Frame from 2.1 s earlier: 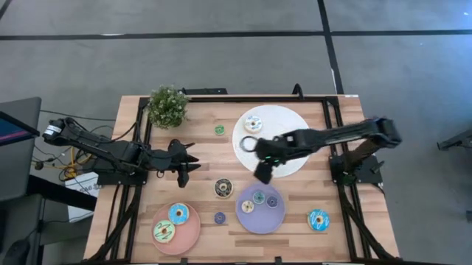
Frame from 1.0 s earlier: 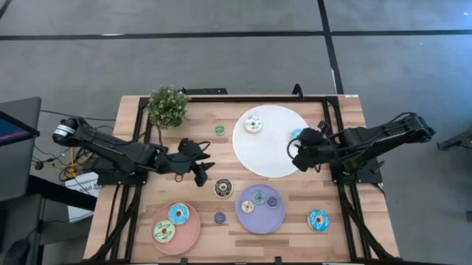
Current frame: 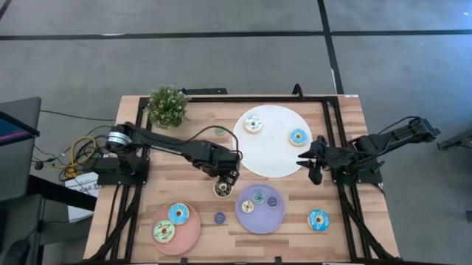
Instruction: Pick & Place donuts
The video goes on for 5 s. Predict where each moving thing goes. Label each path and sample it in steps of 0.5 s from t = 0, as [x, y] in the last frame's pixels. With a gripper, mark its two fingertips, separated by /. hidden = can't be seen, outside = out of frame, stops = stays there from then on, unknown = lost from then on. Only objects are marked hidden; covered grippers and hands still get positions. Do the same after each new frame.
chocolate sprinkled donut: [223, 188] [223, 188] [223, 188] [223, 188] [223, 188] [223, 188] [220, 191] [222, 198] hidden hidden hidden
robot's left gripper: [218, 174]/[225, 177] [218, 175]/[224, 180] [217, 172]/[225, 181] [216, 175]/[223, 185] [215, 177]/[221, 188] [215, 179]/[220, 189] [214, 186]/[218, 191] [215, 199]/[220, 201] [202, 227]/[208, 227] [186, 238]/[192, 239] [172, 232]/[177, 232]

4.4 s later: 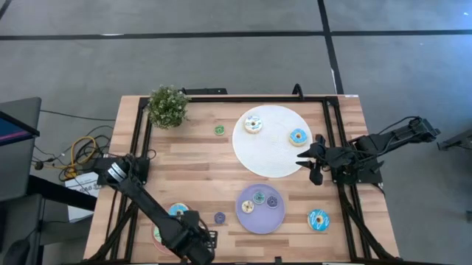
robot's left gripper: [191, 238]/[196, 239] [173, 234]/[179, 234] [174, 233]/[180, 234] [178, 231]/[183, 232] [181, 236]/[186, 237] [177, 233]/[183, 233] stops

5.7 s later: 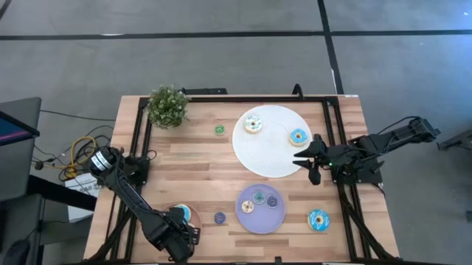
robot's left gripper: [175, 235]/[184, 236] [176, 233]/[185, 234] [177, 226]/[187, 227] [182, 226]/[185, 226] [188, 232]/[188, 232] [185, 229]/[185, 229] [183, 223]/[183, 223] [181, 227]/[181, 227] [181, 226]/[181, 226] [181, 225]/[181, 225] [182, 218]/[182, 218]

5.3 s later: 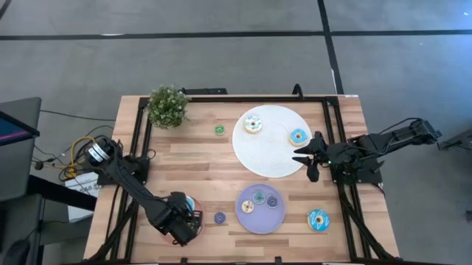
robot's left gripper: [183, 216]/[183, 216] [194, 209]/[194, 209] [218, 200]/[218, 200] [230, 181]/[230, 181] [207, 154]/[207, 154] [195, 156]/[195, 156] [194, 159]/[194, 159] [193, 160]/[193, 160] [193, 162]/[193, 162] [192, 163]/[192, 163] [191, 166]/[191, 166]
robot's right gripper: [292, 158]/[294, 153] [292, 158]/[294, 153] [290, 157]/[292, 152] [288, 158]/[290, 153] [257, 141]/[262, 133] [226, 134]/[235, 124] [210, 135]/[221, 128] [215, 131]/[226, 126] [219, 133]/[228, 127] [220, 135]/[225, 131] [220, 136]/[221, 135]

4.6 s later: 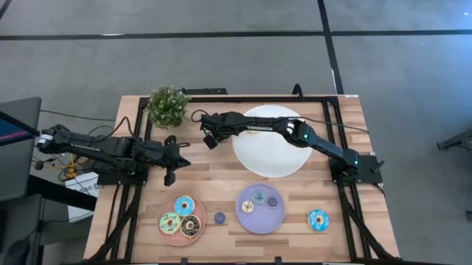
robot's right gripper: [219, 137]/[222, 134] [220, 135]/[220, 135] [237, 153]/[237, 153] [257, 189]/[257, 189] [266, 215]/[267, 214] [265, 216]/[266, 215] [265, 218]/[268, 216] [267, 216]/[271, 214] [269, 208]/[277, 203] [270, 175]/[277, 169] [296, 140]/[306, 132]

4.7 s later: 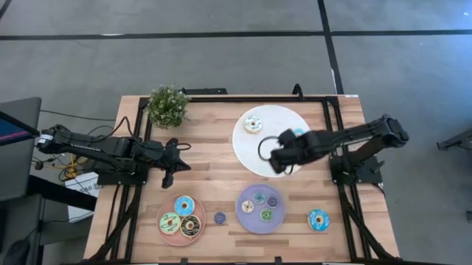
robot's left gripper: [192, 168]/[192, 168] [194, 160]/[194, 160] [212, 149]/[212, 149] [239, 143]/[239, 143] [256, 136]/[257, 141] [253, 120]/[259, 130] [255, 125]/[261, 134] [254, 127]/[259, 135] [254, 126]/[259, 133] [254, 126]/[258, 131] [254, 125]/[257, 129]
robot's right gripper: [282, 157]/[291, 150] [298, 140]/[308, 133] [303, 137]/[313, 130] [296, 150]/[301, 142] [296, 151]/[301, 142] [295, 151]/[301, 144] [294, 149]/[301, 144] stops

